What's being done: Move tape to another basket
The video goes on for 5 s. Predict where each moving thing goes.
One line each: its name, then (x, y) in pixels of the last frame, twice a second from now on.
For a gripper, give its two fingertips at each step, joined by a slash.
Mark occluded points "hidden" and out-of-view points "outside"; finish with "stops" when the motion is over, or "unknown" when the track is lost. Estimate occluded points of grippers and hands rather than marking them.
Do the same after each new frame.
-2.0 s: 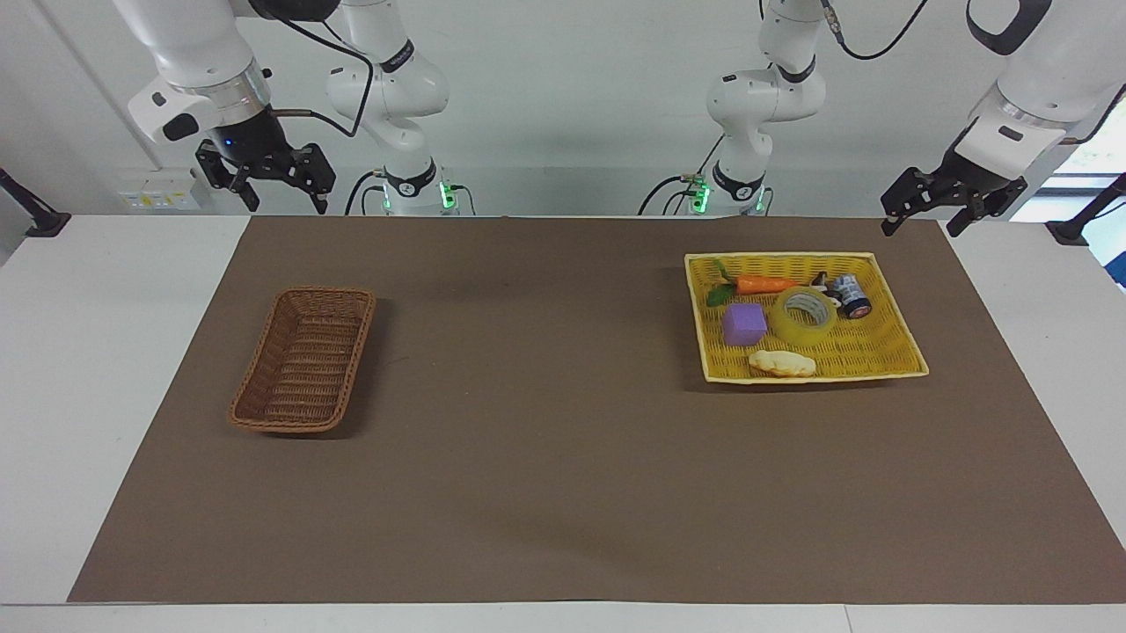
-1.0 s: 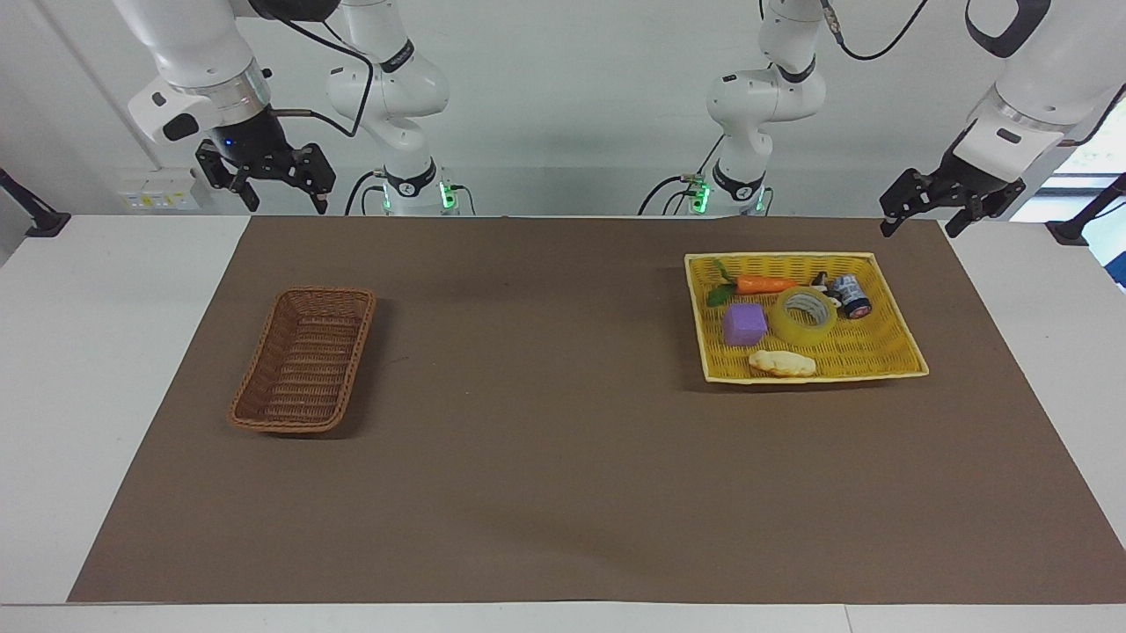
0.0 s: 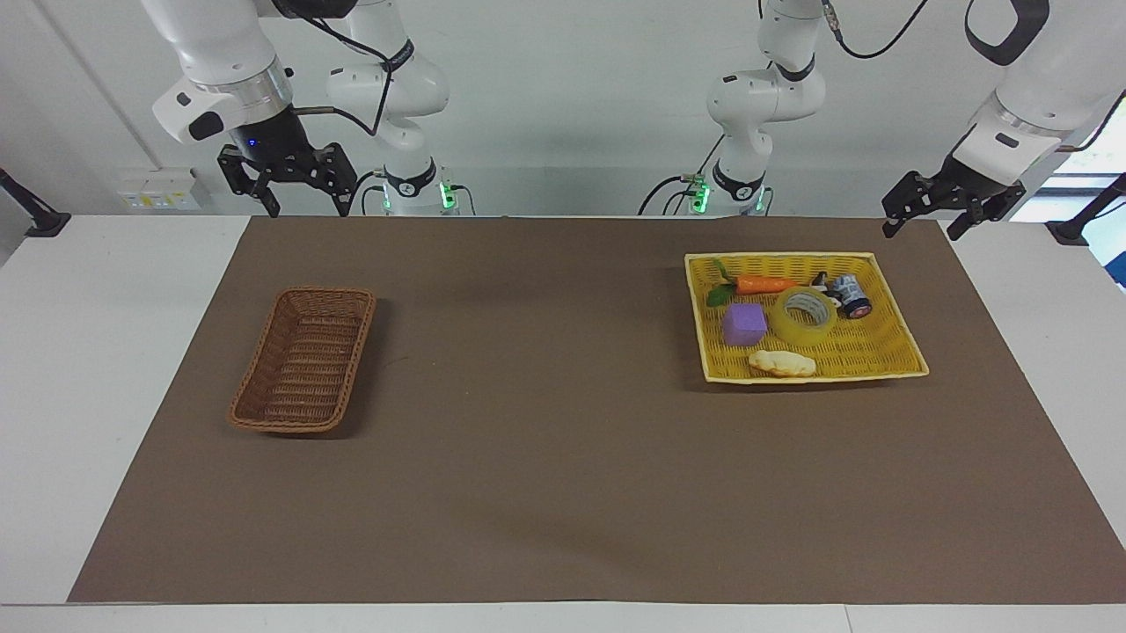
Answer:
yellow tape roll: (804, 315) (804, 315) (804, 315) (804, 315) (804, 315) (800, 314) (823, 299) (778, 300) (698, 290) (651, 284) (606, 273)
robot's left gripper: (891, 239)/(950, 241) (877, 272)/(931, 273) (836, 309)/(884, 310) (808, 318)/(852, 318) (802, 319)/(832, 320) (813, 315)/(823, 315) (839, 301)/(850, 301) (803, 305)/(813, 305) (714, 294)/(724, 295) (642, 285)/(652, 286) (609, 273)/(619, 275)
robot's right gripper: (284, 215)/(347, 214) (324, 240)/(384, 234) (367, 255)/(425, 245) (425, 279)/(479, 266) (476, 290)/(528, 275) (528, 290)/(578, 280) (555, 286)/(602, 280) (564, 281)/(611, 276) (570, 277)/(617, 272) (559, 268)/(607, 259) (541, 269)/(588, 256)

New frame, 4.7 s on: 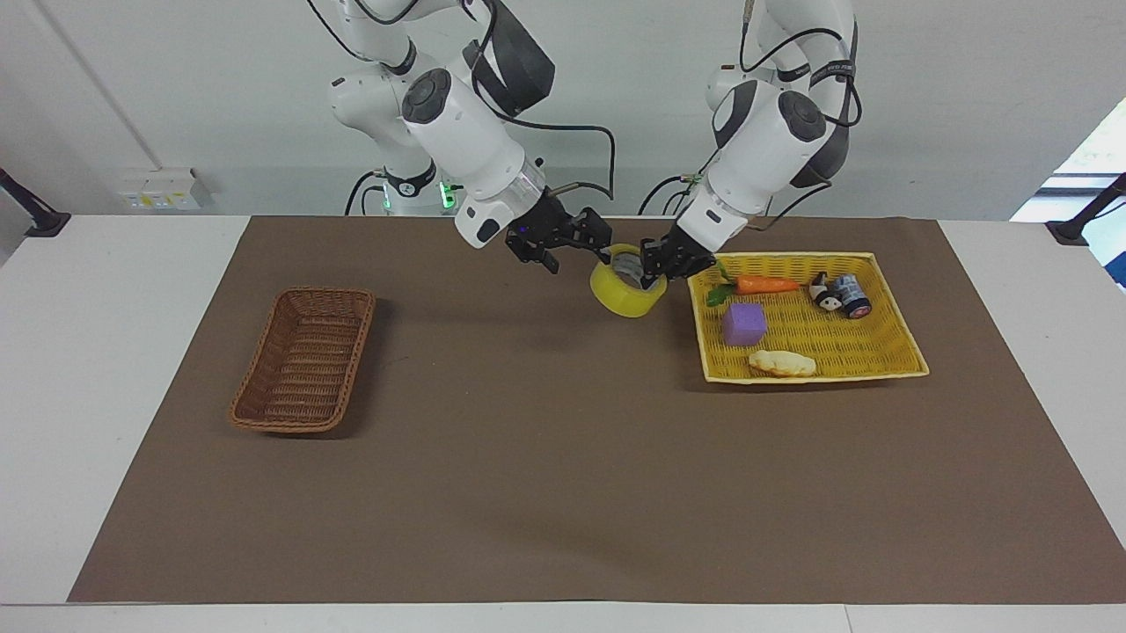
yellow tape roll: (628, 281) (587, 266) (569, 258) (565, 255) (541, 251) (496, 245) (395, 230) (355, 263) (324, 314) (310, 334) (310, 337)
robot's left gripper: (622, 279)/(632, 281) (603, 270)/(614, 273) (584, 258)/(605, 264) (595, 237)/(637, 247) (679, 250)/(723, 249) (795, 264)/(844, 259) (862, 245)/(919, 243) (876, 240)/(935, 238) stops
robot's right gripper: (552, 270)/(600, 258) (550, 265)/(583, 255) (533, 255)/(556, 250) (532, 257)/(544, 254) (521, 257)/(532, 254) (472, 250)/(484, 246) (371, 240)/(382, 235) (304, 265)/(317, 261) (288, 336)/(301, 333) (266, 343)/(279, 339) (278, 344)/(291, 340)

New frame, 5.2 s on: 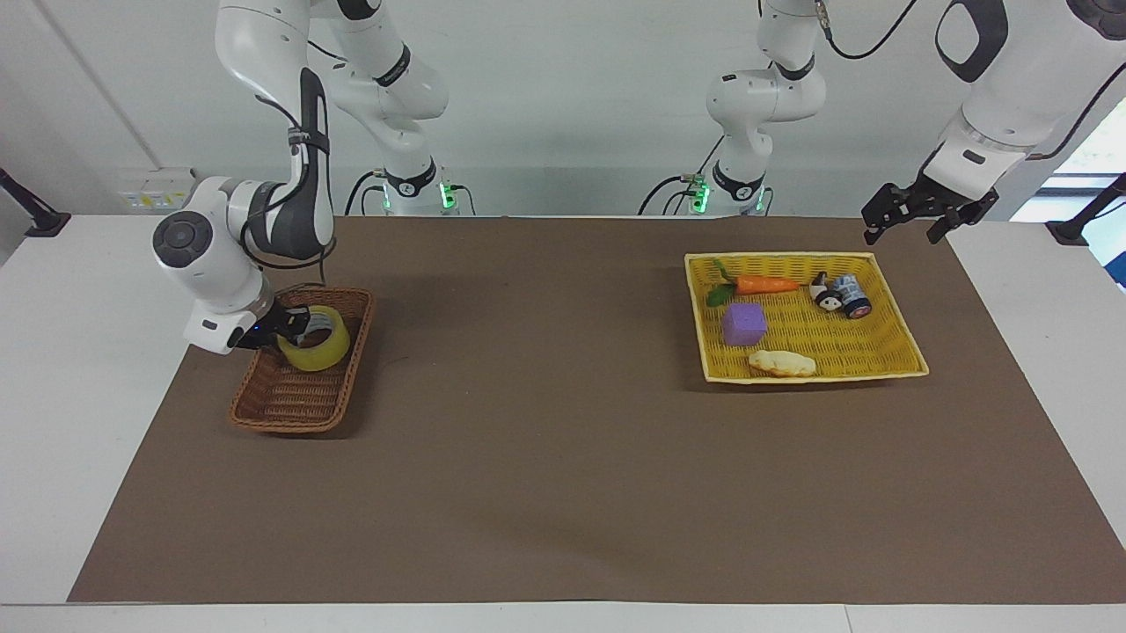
robot's right gripper: (281, 347)/(293, 343) (265, 352)/(305, 339) (307, 344)/(361, 341) (331, 297)/(389, 301) (279, 198)/(342, 205) (289, 182)/(350, 186) (267, 185)/(330, 190) stops

